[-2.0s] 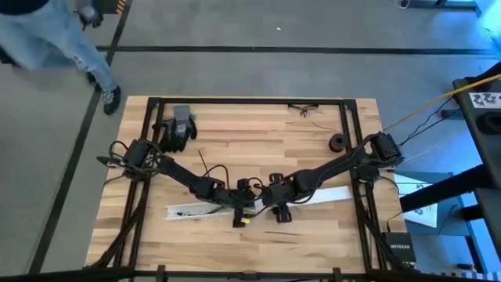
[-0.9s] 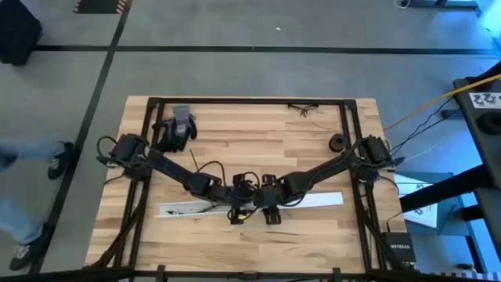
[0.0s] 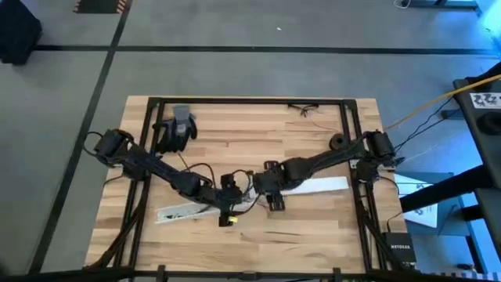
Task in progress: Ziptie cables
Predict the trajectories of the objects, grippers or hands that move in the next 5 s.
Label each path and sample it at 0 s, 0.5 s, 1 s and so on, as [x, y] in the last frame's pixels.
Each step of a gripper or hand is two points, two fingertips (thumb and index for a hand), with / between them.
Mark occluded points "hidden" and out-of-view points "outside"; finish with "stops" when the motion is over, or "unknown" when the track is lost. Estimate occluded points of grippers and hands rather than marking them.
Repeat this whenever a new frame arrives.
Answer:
thin black and red cables: [221, 197] [223, 196] [234, 188] [236, 186] [238, 185] [236, 184] [234, 183] [233, 182] [233, 183] [231, 185] [230, 190]
left gripper: [242, 205]/[243, 201] [237, 208]/[239, 203] [244, 198]/[243, 194] [245, 197]/[243, 193] [247, 198]/[245, 194] [246, 197]/[244, 193] [243, 196]/[242, 192] [240, 196]/[240, 191] [242, 195]/[243, 190] [244, 196]/[245, 190] [244, 198]/[245, 193]

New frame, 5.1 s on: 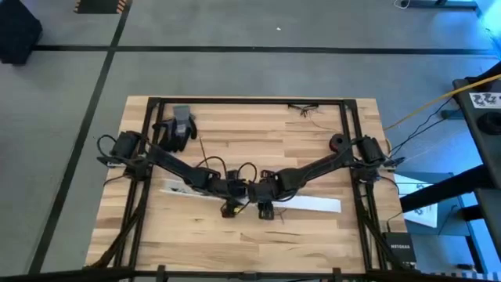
white slotted cable duct: [251, 197] [250, 198] [250, 201] [247, 202] [245, 202] [243, 202] stops
thin black and red cables: [229, 191] [232, 191] [229, 194] [227, 195] [225, 195] [224, 196] [224, 196] [225, 197] [228, 199] stops
left gripper: [244, 199]/[245, 194] [246, 201]/[247, 196] [243, 203]/[243, 198] [240, 203]/[241, 198] [237, 202]/[238, 197] [231, 203]/[233, 197] [222, 206]/[223, 200] [227, 207]/[228, 202] [230, 208]/[231, 203] [225, 208]/[226, 203] [220, 208]/[222, 203]
right gripper: [252, 201]/[252, 196] [250, 201]/[250, 197] [250, 203]/[250, 198] [247, 203]/[247, 199] [245, 204]/[245, 199] [243, 204]/[243, 200] [242, 205]/[242, 200] stops

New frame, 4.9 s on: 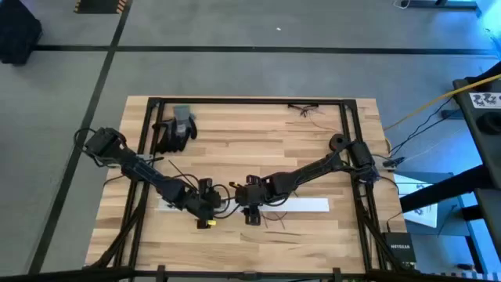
thin black and red cables: [227, 201] [232, 204] [233, 204] [237, 205] [241, 207] [243, 208] [243, 208] [243, 208] [244, 208] [247, 210] [248, 211]
left gripper: [219, 208]/[221, 203] [223, 210]/[225, 205] [220, 208]/[222, 204] [220, 210]/[222, 205] [220, 211]/[222, 206] [215, 211]/[217, 206] [204, 210]/[207, 205] [203, 212]/[206, 206] [207, 213]/[210, 208] [212, 215]/[213, 210] [216, 215]/[217, 211]

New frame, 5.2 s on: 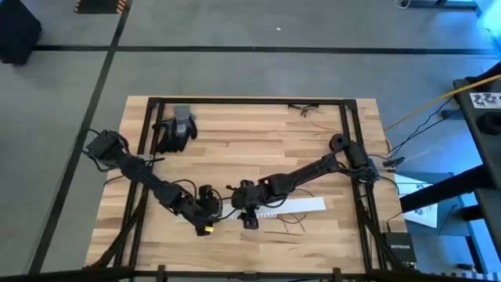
left gripper: [217, 215]/[218, 210] [217, 215]/[218, 210] [217, 214]/[218, 209] [213, 211]/[215, 206] [211, 210]/[213, 205] [210, 212]/[212, 207] [208, 214]/[211, 208] [207, 215]/[210, 209] [208, 215]/[210, 207] [211, 215]/[213, 207] [207, 215]/[208, 207]

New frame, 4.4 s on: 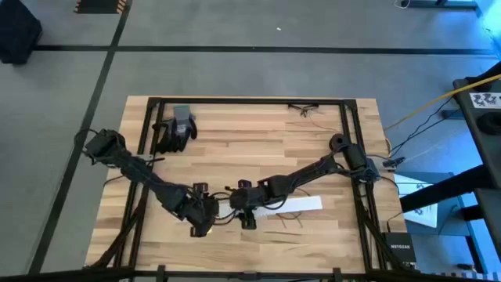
left gripper: [211, 215]/[214, 207] [207, 215]/[209, 207] [204, 215]/[205, 207] [202, 216]/[203, 208] [203, 217]/[204, 210] [205, 217]/[207, 211] [209, 216]/[211, 211] [214, 215]/[215, 211] [214, 218]/[216, 213] [200, 215]/[203, 210] [202, 217]/[204, 212]
bare human hand: outside outside outside outside outside outside outside outside outside [49, 178]/[49, 187] [109, 124]/[107, 132]

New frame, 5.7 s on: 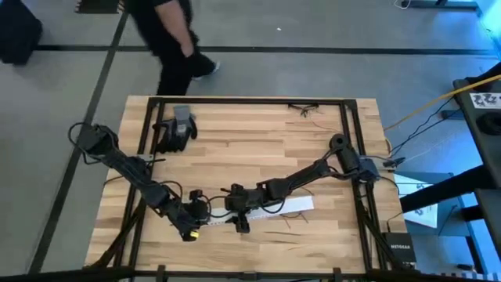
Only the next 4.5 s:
left gripper: [205, 219]/[207, 214] [203, 216]/[205, 211] [196, 211]/[200, 205] [196, 213]/[199, 208] [195, 216]/[197, 210] [198, 217]/[200, 213] [199, 218]/[202, 213] [200, 218]/[203, 213] [204, 217]/[207, 212] [207, 216]/[209, 212]
bare human hand: [193, 49]/[189, 56] [250, 28]/[246, 34] [311, 32]/[305, 38] outside outside outside outside outside outside outside

